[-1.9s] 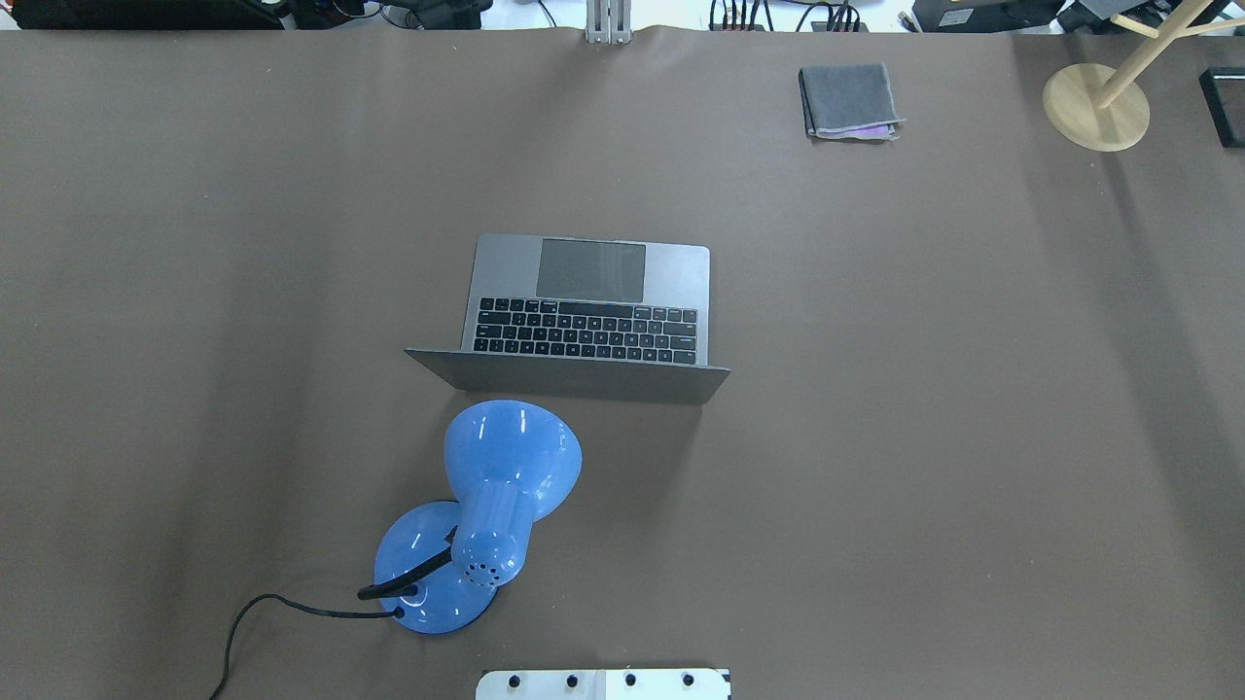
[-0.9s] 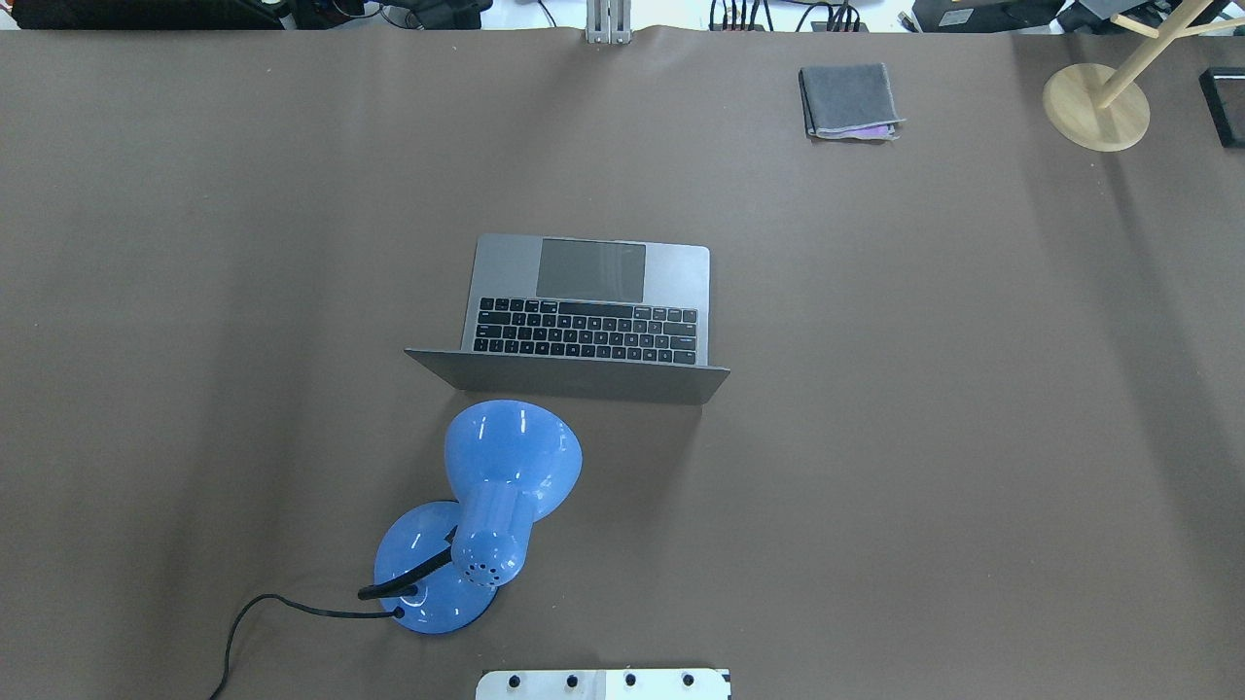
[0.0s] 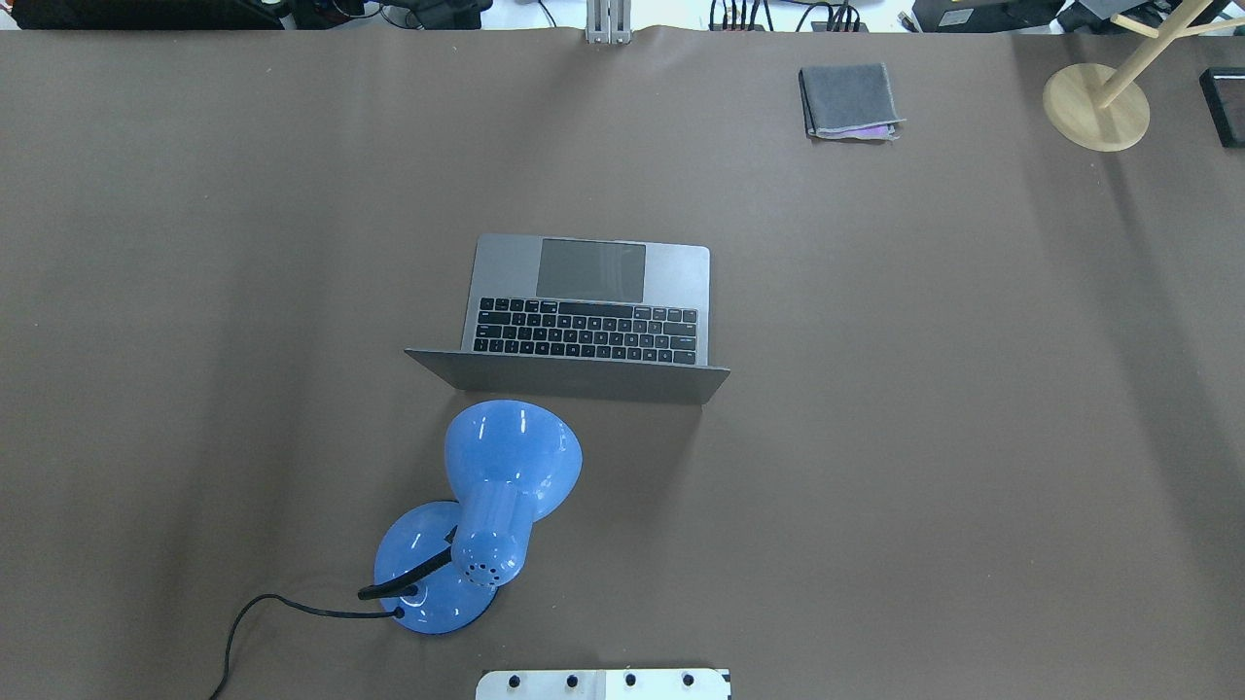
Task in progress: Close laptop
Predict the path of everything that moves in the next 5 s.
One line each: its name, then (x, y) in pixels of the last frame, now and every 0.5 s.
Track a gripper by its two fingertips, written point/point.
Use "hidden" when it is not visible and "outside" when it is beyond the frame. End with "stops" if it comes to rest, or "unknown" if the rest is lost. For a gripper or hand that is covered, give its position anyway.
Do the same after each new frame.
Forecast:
robot's left gripper: outside outside outside (116, 229)/(195, 216) (243, 309)/(285, 300) (319, 377)/(319, 377) (365, 427)/(365, 427) (428, 460)/(428, 460) (466, 448)/(466, 448) (484, 391)/(484, 391) (514, 314)/(514, 314)
robot's right gripper: outside outside outside (1071, 218)/(1140, 215) (975, 327)/(1030, 327) (941, 423)/(941, 423) (844, 495)/(844, 495) (753, 526)/(753, 526) (693, 466)/(693, 466) (656, 387)/(656, 387) (647, 329)/(647, 329)

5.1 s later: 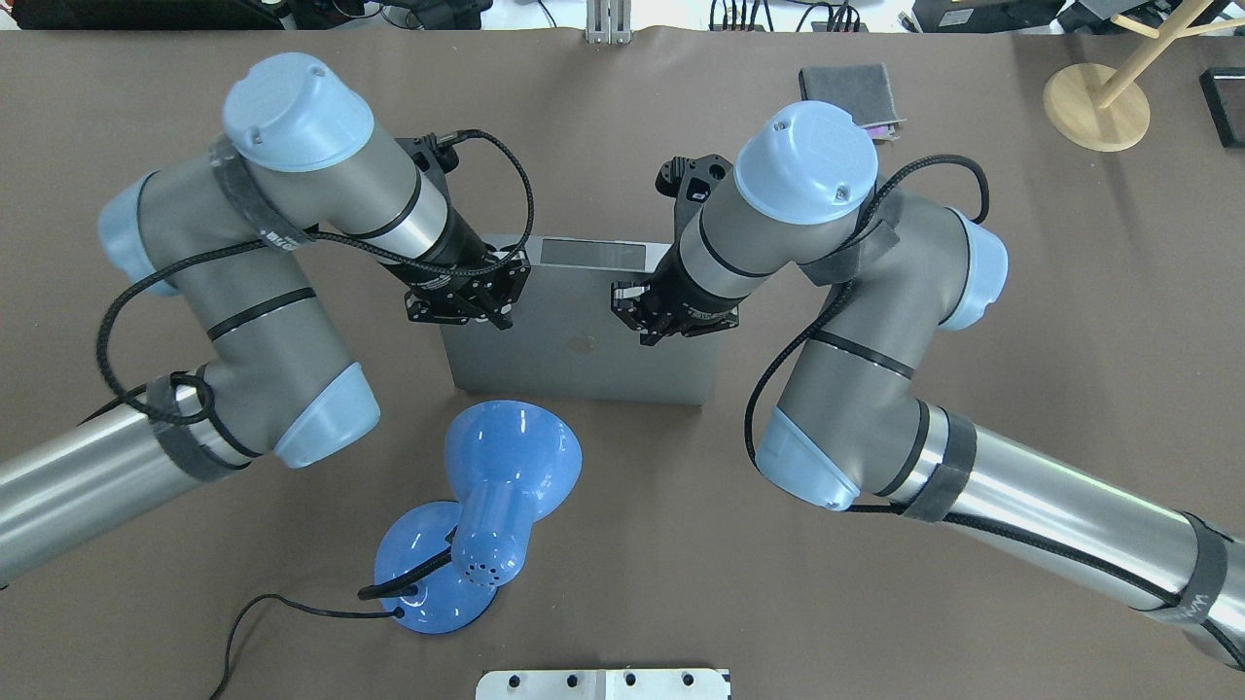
robot's left gripper: (523, 306)/(523, 306) (536, 293)/(536, 293) (536, 285)/(536, 285) (531, 287)/(531, 287) (533, 280)/(533, 280) (503, 212)/(506, 210) (236, 158)/(293, 139) outside/(41, 185) outside outside outside
robot's right gripper: (647, 315)/(647, 315) (640, 288)/(640, 288) (637, 276)/(637, 276) (633, 269)/(633, 269) (633, 250)/(633, 250) (696, 207)/(698, 208) (897, 158)/(954, 159) (1121, 163)/(1200, 143) outside outside outside

